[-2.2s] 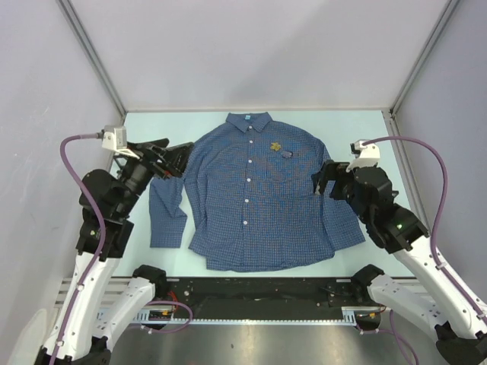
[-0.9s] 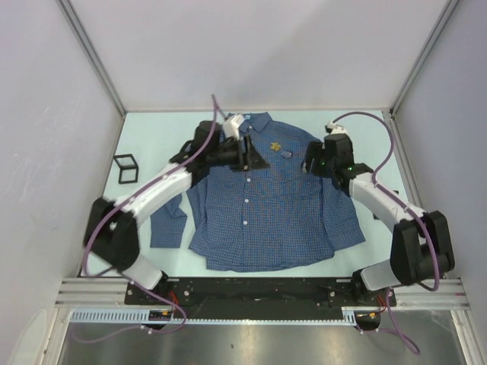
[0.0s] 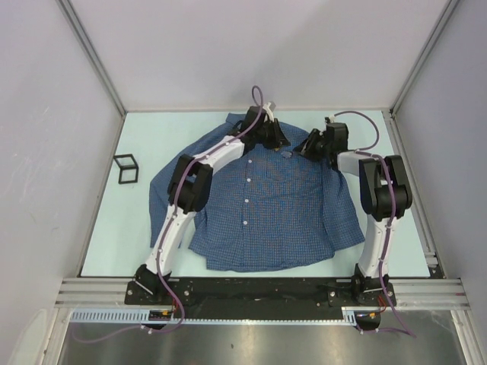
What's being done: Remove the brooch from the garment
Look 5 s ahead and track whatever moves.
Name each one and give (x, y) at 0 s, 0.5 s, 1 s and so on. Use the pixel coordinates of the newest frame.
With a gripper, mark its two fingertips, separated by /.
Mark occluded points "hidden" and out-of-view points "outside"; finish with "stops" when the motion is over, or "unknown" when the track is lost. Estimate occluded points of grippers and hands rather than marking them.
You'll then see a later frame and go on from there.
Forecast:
robot's left gripper: (289, 145)/(289, 145) (285, 154)/(285, 154) (285, 154)/(285, 154) (279, 156)/(283, 154) (268, 161)/(272, 158) (266, 156)/(273, 150) (272, 155)/(280, 149) (273, 155)/(282, 149) (275, 156)/(286, 151) (277, 154)/(291, 149) (279, 155)/(291, 152)
robot's right gripper: (294, 150)/(298, 152) (292, 154)/(295, 156) (289, 152)/(292, 155) (289, 152)/(289, 152) (285, 153)/(285, 153) (278, 159)/(280, 158) (281, 157)/(285, 158) (281, 156)/(286, 157) (284, 157)/(289, 158) (297, 150)/(301, 152) (301, 152)/(306, 154)

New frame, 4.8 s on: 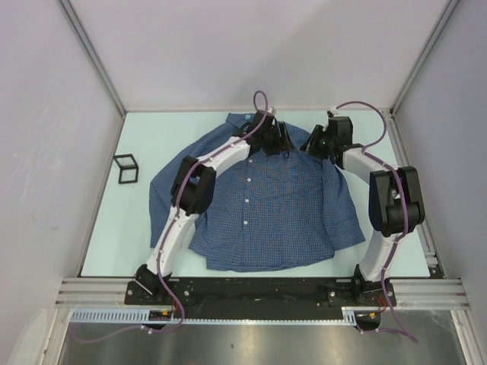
robot's left gripper: (280, 152)/(293, 148) (280, 155)/(289, 152) (282, 151)/(284, 150) (280, 151)/(280, 151) stops
robot's right gripper: (301, 149)/(306, 151) (301, 152)/(306, 154) (294, 153)/(297, 154) (289, 153)/(290, 154) (285, 152)/(286, 152) (286, 155)/(286, 155) stops

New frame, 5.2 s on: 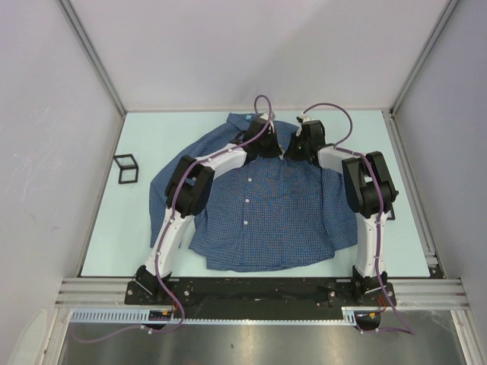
round blue and white brooch: (282, 156) (282, 156) (281, 156) (280, 157) (279, 157) (280, 158) (281, 161) (280, 162) (276, 160) (276, 167) (277, 169)
robot's left gripper: (282, 153)/(282, 153) (283, 153)/(283, 153) (282, 153)/(282, 153) (281, 154)/(281, 154) (280, 155)/(280, 155) (280, 157)/(280, 157) (281, 160)/(281, 160) (280, 162)/(280, 162) (274, 158)/(274, 158) (273, 170)/(273, 170) (273, 168)/(273, 168)
robot's right gripper: (284, 156)/(284, 156) (284, 156)/(284, 156) (283, 156)/(283, 156) (282, 156)/(282, 156) (281, 156)/(283, 156) (282, 157)/(287, 157) (284, 154)/(292, 155) (295, 153)/(302, 155) (300, 156)/(313, 159) (289, 183)/(301, 182) (280, 180)/(286, 177)

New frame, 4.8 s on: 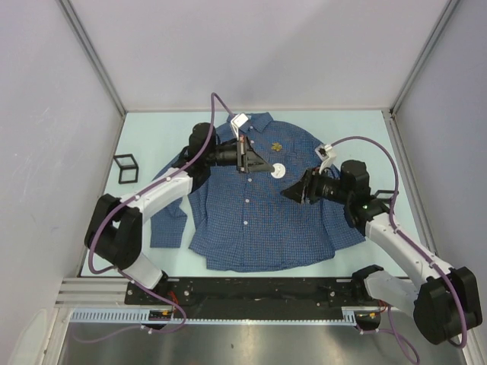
round blue and white brooch: (278, 170) (276, 168) (274, 166) (274, 166) (273, 167) (272, 167) stops
robot's left gripper: (273, 168)/(273, 168) (271, 166)/(271, 166) (269, 164)/(269, 164) (269, 164)/(269, 164) (269, 164)/(269, 164) (268, 165)/(268, 165) stops
robot's right gripper: (281, 192)/(289, 189) (280, 176)/(285, 174) (277, 171)/(281, 168) (275, 169)/(278, 167) (274, 169)/(276, 167) (273, 168)/(274, 167) (271, 170)/(272, 169) (270, 169)/(270, 169) (272, 170)/(274, 170) (273, 175)/(277, 174) (272, 175)/(276, 173)

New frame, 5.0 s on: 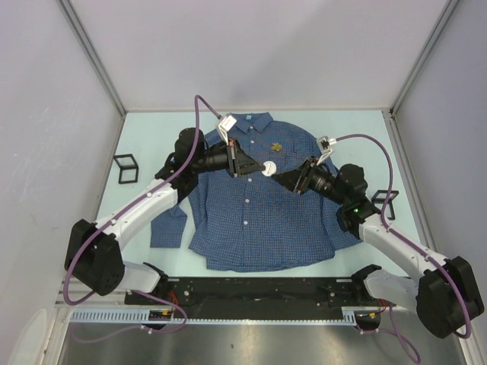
robot's left gripper: (265, 167)/(265, 167) (266, 169)/(266, 169) (265, 168)/(269, 170) (253, 165)/(263, 169) (252, 171)/(262, 175) (247, 169)/(256, 170) (247, 176)/(258, 175) (251, 176)/(262, 176) stops
robot's right gripper: (272, 175)/(276, 174) (274, 170)/(276, 170) (277, 172)/(277, 172) (338, 186)/(338, 186) (397, 211)/(397, 211) (391, 207)/(391, 207) (388, 204)/(388, 204) (387, 206)/(387, 206) (387, 206)/(387, 206) (386, 206)/(389, 206) (370, 203)/(384, 202)

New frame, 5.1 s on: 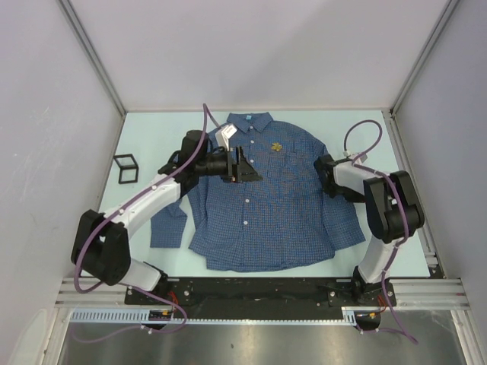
robot's left gripper: (252, 177)/(262, 178) (250, 175)/(261, 177) (251, 163)/(262, 162) (271, 139)/(276, 137) (273, 148)/(274, 148) (274, 148)/(274, 148) (275, 147)/(275, 147) (280, 146)/(280, 146) (278, 147)/(278, 147) (277, 146)/(277, 146) (275, 146)/(285, 149)
robot's right gripper: (366, 200)/(382, 200) (324, 180)/(344, 184) (285, 152)/(294, 156) (277, 138)/(282, 140) (282, 143)/(286, 147) (280, 144)/(284, 147) (280, 144)/(286, 147) (286, 142)/(295, 147) (281, 142)/(289, 147) (279, 141)/(283, 144) (286, 144)/(288, 145)

